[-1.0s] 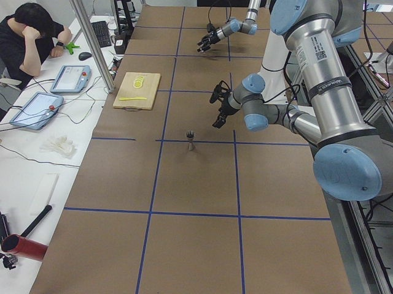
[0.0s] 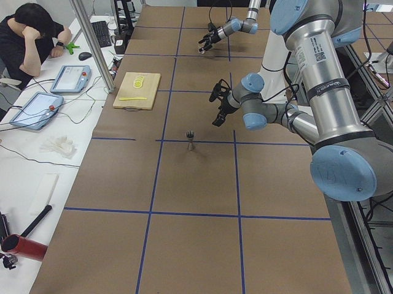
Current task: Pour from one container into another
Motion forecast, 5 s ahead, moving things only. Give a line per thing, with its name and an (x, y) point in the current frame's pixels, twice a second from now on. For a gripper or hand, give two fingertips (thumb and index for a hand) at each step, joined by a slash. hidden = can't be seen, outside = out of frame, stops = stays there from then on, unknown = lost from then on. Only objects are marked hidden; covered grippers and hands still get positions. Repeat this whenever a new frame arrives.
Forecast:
human hand on the left: (34, 29)/(39, 32) (34, 29)/(39, 32) (34, 29)/(39, 32) (34, 29)/(39, 32) (34, 28)/(39, 31) (36, 27)/(43, 32) (38, 26)/(47, 33) stops
robot's left gripper: (214, 124)/(220, 110) (215, 122)/(221, 109) (207, 119)/(215, 107) (185, 111)/(196, 101) (171, 107)/(184, 99) (160, 112)/(174, 104) (139, 126)/(154, 115) (127, 151)/(141, 137) (135, 183)/(146, 164) (156, 202)/(163, 180) (161, 211)/(167, 189)
robot's right gripper: (199, 51)/(199, 44) (202, 50)/(201, 43) (206, 50)/(205, 44) (211, 46)/(209, 40) (220, 44)/(217, 38) (224, 37)/(222, 32) (212, 25)/(210, 19) (202, 14)/(199, 8) (197, 8)/(194, 2) (194, 6)/(193, 1) (194, 5)/outside

